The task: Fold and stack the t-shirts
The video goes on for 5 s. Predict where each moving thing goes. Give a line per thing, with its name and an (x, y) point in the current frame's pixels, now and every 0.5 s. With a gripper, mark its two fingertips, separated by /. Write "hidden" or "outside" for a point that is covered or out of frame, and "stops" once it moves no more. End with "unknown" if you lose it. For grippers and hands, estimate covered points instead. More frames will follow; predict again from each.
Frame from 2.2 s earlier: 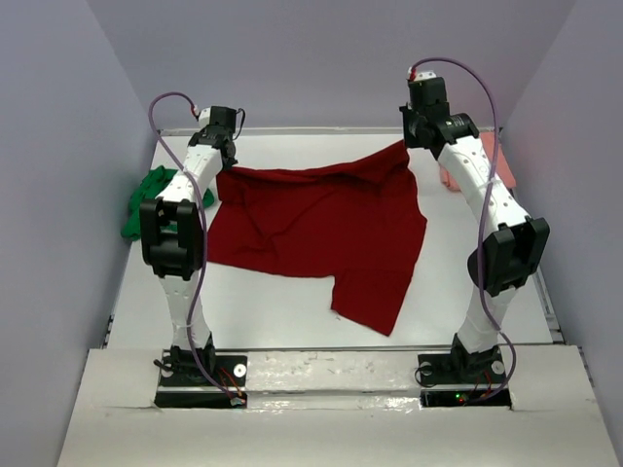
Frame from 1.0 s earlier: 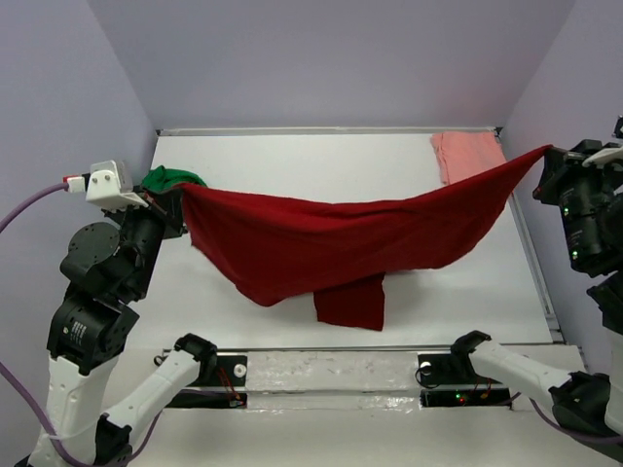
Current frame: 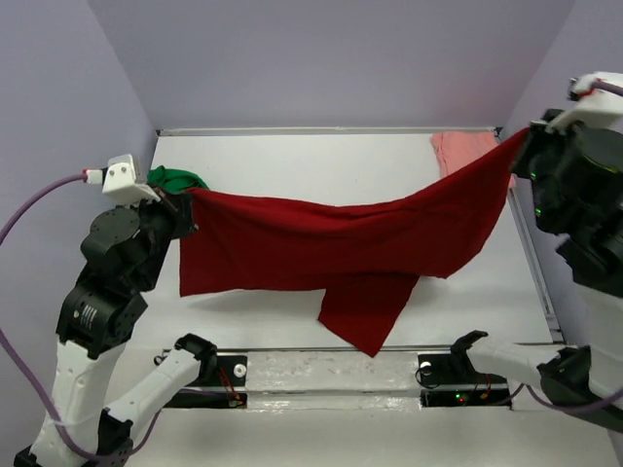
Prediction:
dark red t-shirt: (350, 243) (320, 231) (320, 220) (320, 214) stops
robot's left gripper: (193, 190)/(193, 190) (218, 154)/(218, 154) (229, 156)/(241, 153) (232, 163)/(261, 156) (193, 213)/(222, 202) (199, 249)/(221, 231) (172, 258)/(193, 238) (172, 258)/(192, 241) (177, 250)/(195, 233) (181, 243)/(195, 230) (189, 236)/(190, 235)
robot's right gripper: (522, 124)/(522, 124) (402, 92)/(402, 92) (402, 123)/(405, 122) (383, 152)/(413, 148) (379, 240)/(394, 239) (388, 234)/(409, 234) (389, 235)/(410, 233) (389, 233)/(409, 230) (385, 235)/(405, 233) (384, 235)/(404, 233) (389, 232)/(410, 232)

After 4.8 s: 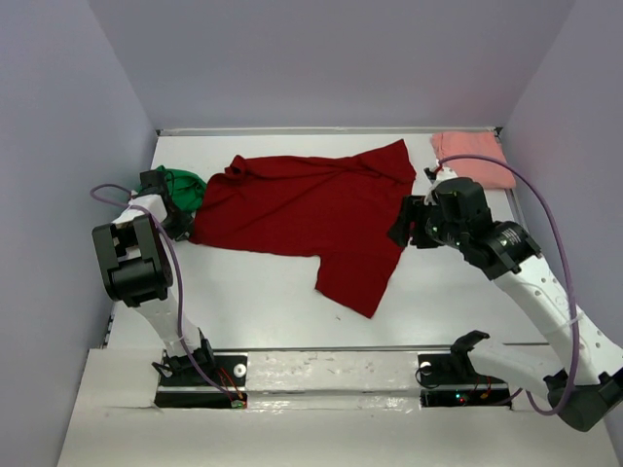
dark red t-shirt: (320, 214) (320, 214) (320, 214) (320, 214) (320, 214) (320, 214) (320, 214) (321, 209) (351, 209) (390, 211) (381, 238)
robot's left gripper: (188, 237)/(191, 235) (190, 239)/(190, 239) (192, 226)/(192, 226) (196, 225)/(196, 225) (197, 227)/(197, 227) (198, 226)/(198, 226) (199, 226)/(199, 226) (209, 223)/(209, 223) (204, 172)/(204, 172) (177, 167)/(177, 167) (143, 133)/(143, 133)
robot's right gripper: (388, 231)/(409, 231) (378, 283)/(401, 284) (364, 327)/(385, 326) (351, 316)/(370, 316) (357, 308)/(374, 310) (363, 307)/(378, 310) (368, 311)/(371, 312) (370, 289)/(370, 289) (443, 152)/(443, 152) outside outside

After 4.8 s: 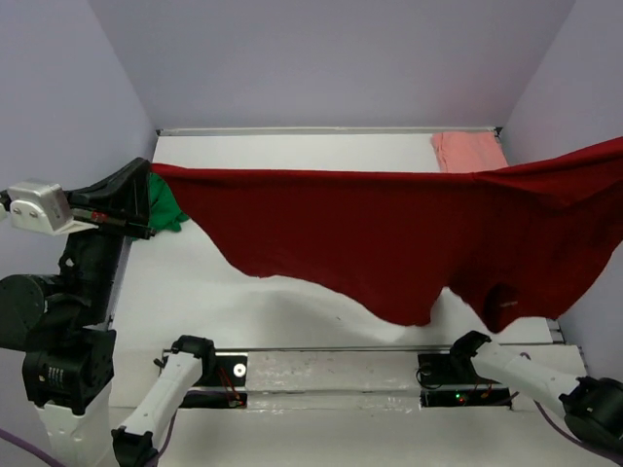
dark red t-shirt: (412, 228) (337, 252) (373, 212) (392, 187) (373, 197) (350, 210) (349, 208) (349, 205) (320, 198) (318, 176) (360, 195)
robot's left gripper: (148, 152)/(148, 152) (166, 113)/(166, 113) (158, 138)/(158, 138) (141, 158)/(141, 158) (163, 117)/(163, 117) (94, 174)/(94, 174) (127, 150)/(127, 150) (197, 95)/(197, 95) (193, 99)/(193, 99) (200, 91)/(200, 91) (134, 126)/(134, 126)
robot's right gripper: outside (508, 33)/(508, 33) (575, 58)/(575, 58) (589, 61)/(589, 61) (511, 28)/(511, 28) (537, 56)/(537, 56) (364, 97)/(364, 97) outside (367, 102)/(367, 102) (437, 57)/(437, 57) (547, 63)/(547, 63)

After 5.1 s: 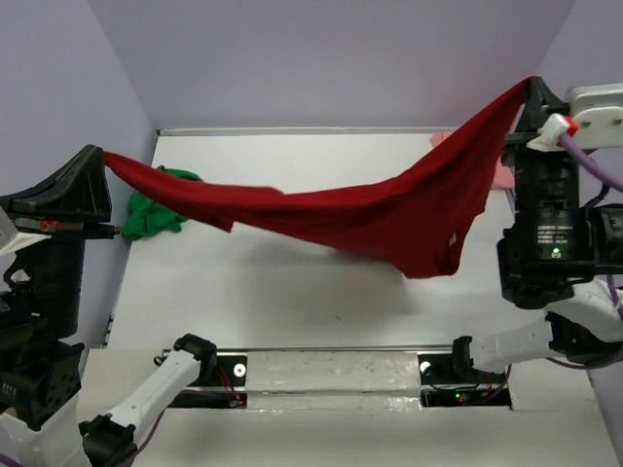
dark red t-shirt: (374, 203) (328, 232) (337, 171) (365, 135) (365, 206) (346, 250) (335, 245) (336, 232) stops
robot's left gripper: (106, 136)/(106, 136) (182, 108)/(182, 108) (210, 65)/(210, 65) (195, 72)/(195, 72) (118, 113)/(118, 113) (201, 94)/(201, 94) (218, 140)/(218, 140) (227, 147)/(227, 147) (236, 150)/(236, 150) (236, 154)/(236, 154) (231, 168)/(231, 168)
robot's right gripper: (532, 70)/(532, 70) (473, 16)/(473, 16) (459, 26)/(459, 26) (507, 33)/(507, 33) outside (458, 40)/(458, 40) (429, 100)/(429, 100) (417, 121)/(417, 121) (406, 141)/(406, 141) (398, 161)/(398, 161) (406, 162)/(406, 162)

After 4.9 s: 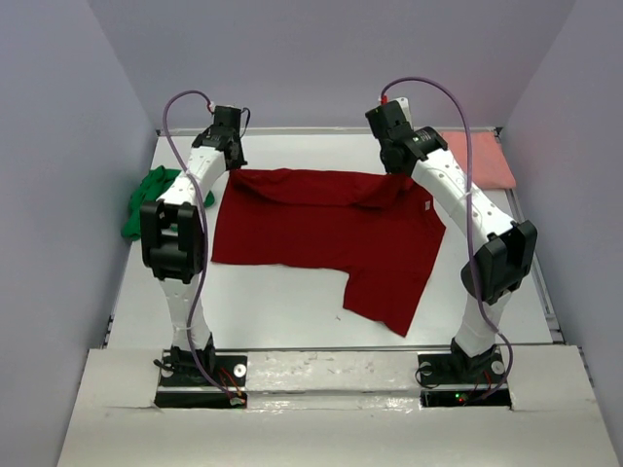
dark red t-shirt: (337, 232) (337, 232) (337, 232) (337, 232) (337, 232) (337, 232) (338, 232) (345, 235) (354, 240) stops
robot's left gripper: (232, 167)/(232, 167) (234, 196)/(234, 196) (213, 195)/(232, 189) (214, 156)/(234, 148) (215, 156)/(236, 149) (218, 156)/(239, 150) (222, 157)/(242, 151) (224, 163)/(244, 158) (227, 163)/(247, 158) (273, 167)/(273, 167) (289, 177)/(289, 177)
robot's right gripper: (406, 162)/(406, 162) (409, 154)/(409, 154) (412, 170)/(412, 170) (417, 210)/(417, 210) (398, 226)/(428, 225) (405, 179)/(416, 179) (396, 184)/(396, 184) (399, 201)/(399, 201) (432, 224)/(432, 224) (430, 219)/(430, 219) (419, 210)/(419, 210)

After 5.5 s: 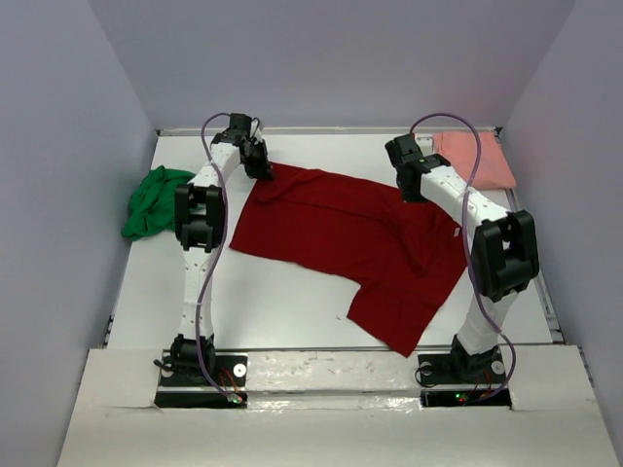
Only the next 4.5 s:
dark red t-shirt: (355, 240) (342, 235) (338, 236) (323, 238) (323, 238) (323, 238) (325, 239) (328, 244) stops
robot's left gripper: (273, 178)/(273, 178) (250, 175)/(250, 175) (240, 182)/(240, 182) (221, 193)/(221, 193) (228, 192)/(228, 192) (229, 192)/(229, 192) (230, 192)/(230, 192) (233, 192)/(233, 192) (236, 192)/(236, 192) (220, 177)/(227, 173)
robot's right gripper: (423, 199)/(423, 199) (418, 199)/(418, 199) (412, 212)/(412, 212) (406, 211)/(406, 211) (376, 196)/(376, 196) (377, 203)/(377, 203) (397, 209)/(397, 209) (418, 231)/(418, 231) (413, 222)/(422, 222) (392, 224)/(411, 223)

